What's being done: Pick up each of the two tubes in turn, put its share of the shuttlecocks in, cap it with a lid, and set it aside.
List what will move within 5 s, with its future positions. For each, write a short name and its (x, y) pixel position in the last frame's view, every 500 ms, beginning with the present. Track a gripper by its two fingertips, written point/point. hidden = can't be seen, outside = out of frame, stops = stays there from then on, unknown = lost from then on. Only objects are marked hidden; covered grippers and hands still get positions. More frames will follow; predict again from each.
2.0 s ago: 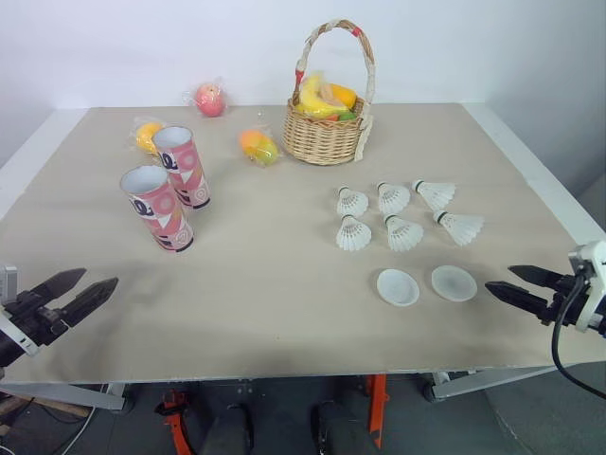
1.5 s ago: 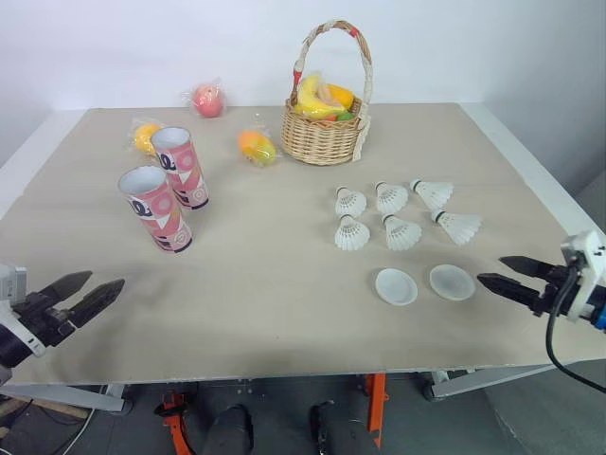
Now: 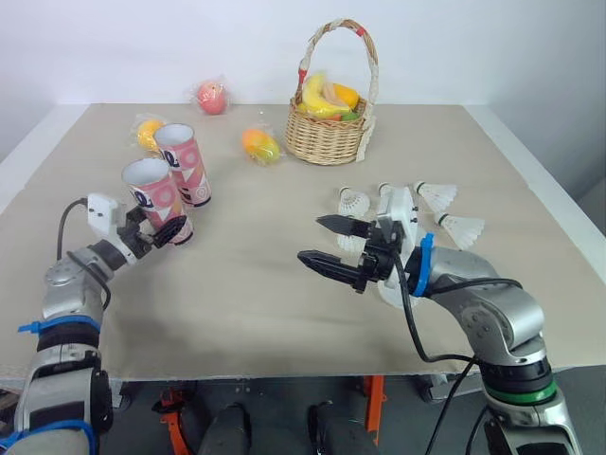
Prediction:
pink patterned tube: (158, 201) (165, 201) (199, 207) (204, 259) (204, 263) (206, 264) stops
white shuttlecock: (352, 233) (352, 233) (352, 233) (349, 233) (345, 233) hidden hidden (255, 245) (233, 251) (217, 261) (217, 261)
white shuttlecock: (351, 201) (351, 201) (354, 201) (348, 201) (342, 201) (333, 198) (318, 188) (308, 181) (308, 181) hidden hidden
left gripper: (157, 202)/(187, 217) (167, 209)/(194, 219) (202, 218)/(218, 231) (201, 266)/(203, 290) (198, 271)/(200, 294) (200, 272)/(202, 296) stops
right gripper: (316, 220)/(297, 255) (320, 219)/(300, 256) (338, 228)/(316, 262) (352, 230)/(317, 244) (348, 228)/(316, 237) (335, 233)/(317, 238) (301, 241)/(290, 252) (269, 248)/(263, 261) (248, 237)/(251, 265) (241, 207)/(255, 257) (286, 177)/(270, 192)

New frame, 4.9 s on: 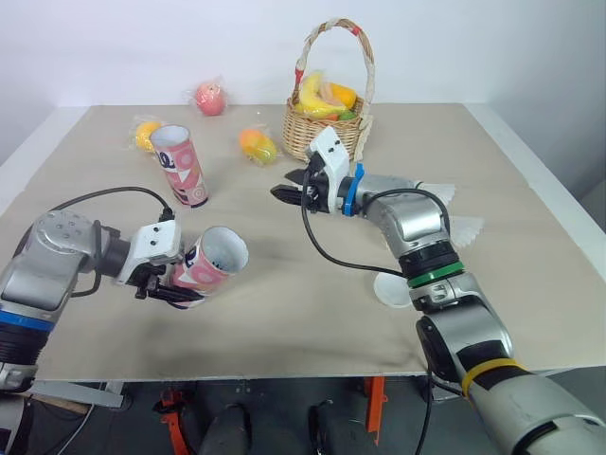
white shuttlecock: hidden (310, 182) hidden hidden (347, 177) (339, 180) (329, 183) hidden hidden hidden hidden
right gripper: (284, 175)/(270, 191) (294, 182)/(271, 198) (303, 184)/(282, 195) (337, 179)/(323, 187) (352, 178)/(342, 188) (341, 183)/(324, 198) (325, 190)/(298, 209) (330, 183)/(309, 198) (336, 177)/(321, 186) stops

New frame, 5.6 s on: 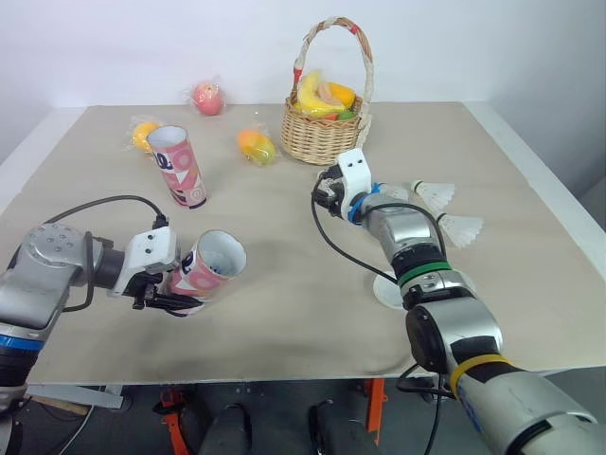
white shuttlecock: (332, 182) (334, 181) (336, 180) (333, 180) (326, 180) (324, 178) (324, 178) (321, 168) (319, 158) (302, 175) (276, 211)
right gripper: (330, 182)/(314, 193) (333, 182)/(317, 192) (335, 181)/(319, 190) (338, 181)/(319, 189) (328, 179)/(305, 187) (325, 175)/(307, 181) (325, 177)/(313, 182) (324, 170)/(314, 175) (323, 162)/(314, 169) (312, 179)/(305, 186) (294, 211)/(289, 221)

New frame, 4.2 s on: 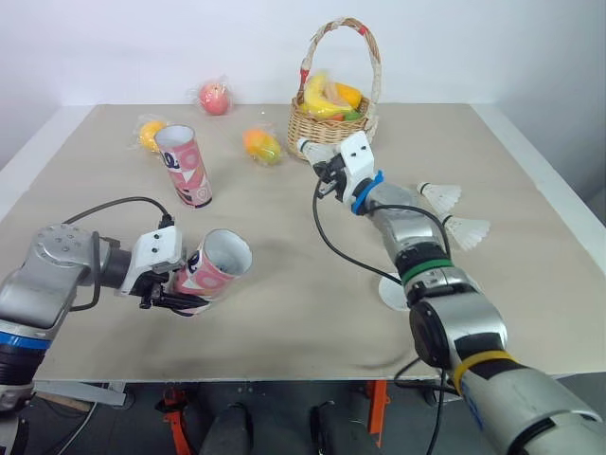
pink patterned tube: (213, 270) (216, 271) (218, 271) (220, 271) (220, 271) (220, 271) (221, 271) stops
white shuttlecock: (318, 154) (292, 189) (265, 225) (242, 251) (232, 257) (231, 257) (232, 257) (233, 257) hidden hidden hidden
white shuttlecock: hidden hidden hidden (414, 239) (414, 239) (414, 238) (416, 237) (418, 236) (367, 239) (281, 245) (245, 249)
white round lid: (399, 291) (402, 292) (406, 293) (408, 294) stops
left gripper: (206, 279)/(209, 302) (209, 279)/(212, 302) (212, 279)/(215, 302) (214, 279)/(217, 303) (215, 279)/(217, 303) (214, 279)/(216, 303) (215, 279)/(217, 303) (216, 279)/(218, 303) stops
right gripper: (323, 159)/(314, 166) (305, 192)/(299, 200) (286, 224)/(283, 234) (299, 221)/(293, 241) (365, 206)/(344, 231) (413, 235)/(382, 245) (415, 234)/(392, 242) (416, 233)/(401, 238) (370, 236)/(361, 245) (292, 242)/(288, 258) (251, 240)/(250, 256)

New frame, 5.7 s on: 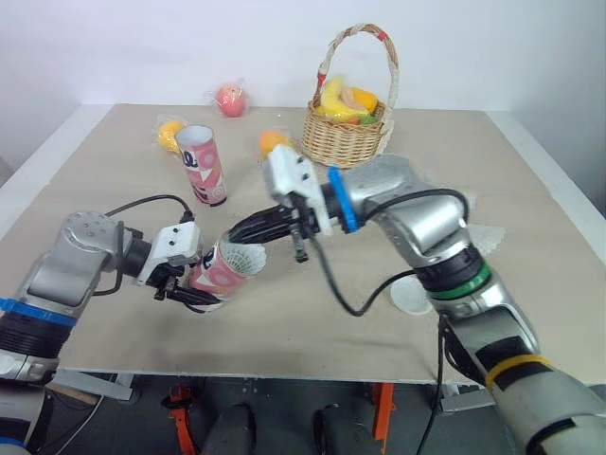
pink patterned tube: (226, 269) (220, 271) (223, 270) (236, 254) (276, 251) (294, 265) (290, 270) (291, 274) (293, 277) stops
white shuttlecock: (240, 254) hidden (239, 253) (242, 233) (278, 228) (295, 249) (290, 252) (290, 255) (292, 258) hidden hidden
white round lid: (412, 295) hidden (414, 298) (418, 300) (412, 296) (411, 295) (401, 293) (356, 268) (312, 254) (294, 253) (294, 256)
left gripper: (219, 277)/(222, 301) (215, 277)/(217, 301) (217, 277)/(220, 301) (235, 260)/(240, 291) (282, 257)/(289, 287) (301, 268)/(309, 296) (299, 273)/(308, 299) (298, 276)/(306, 305) (297, 279)/(305, 309) stops
right gripper: (228, 233)/(229, 240) (221, 246)/(224, 253) (226, 248)/(229, 255) (322, 217)/(324, 234) (394, 241)/(395, 271) (407, 264)/(407, 285) (395, 272)/(395, 280) (344, 243)/(345, 250) (295, 227)/(297, 235) (278, 230)/(281, 238) (282, 235)/(286, 241)

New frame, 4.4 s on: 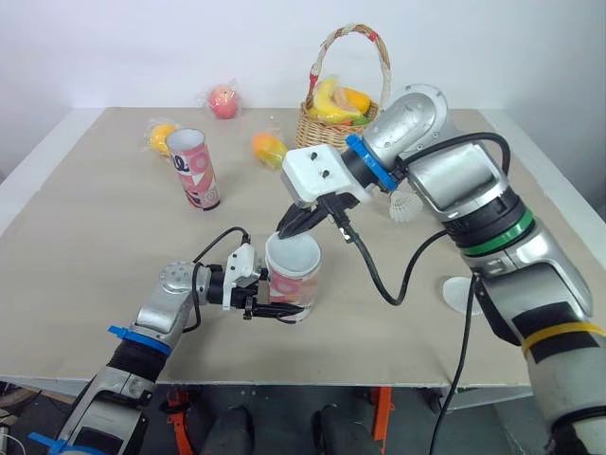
pink patterned tube: (293, 277) (293, 280) (290, 282) (286, 282) (286, 283) (283, 285) (281, 286) (285, 289) (294, 292) stops
white round lid: (294, 252) (294, 256) (292, 257) (287, 257) (287, 258) (284, 259) (281, 259) (285, 264) (295, 268) stops
left gripper: (297, 279)/(305, 309) (296, 281)/(304, 310) (294, 282)/(302, 312) (291, 283)/(298, 313) (291, 284)/(298, 315) (289, 285)/(296, 315) (286, 287)/(295, 315) (290, 290)/(298, 320) (297, 293)/(306, 338) (278, 294)/(278, 343) (223, 296)/(223, 341)
right gripper: (276, 229)/(279, 237) (282, 234)/(286, 241) (280, 237)/(285, 244) (271, 194)/(283, 226) (288, 206)/(291, 212) (282, 225)/(284, 231) (275, 244)/(278, 250) (303, 221)/(311, 243) (346, 255)/(354, 299) (332, 285)/(334, 332) (311, 280)/(307, 329)

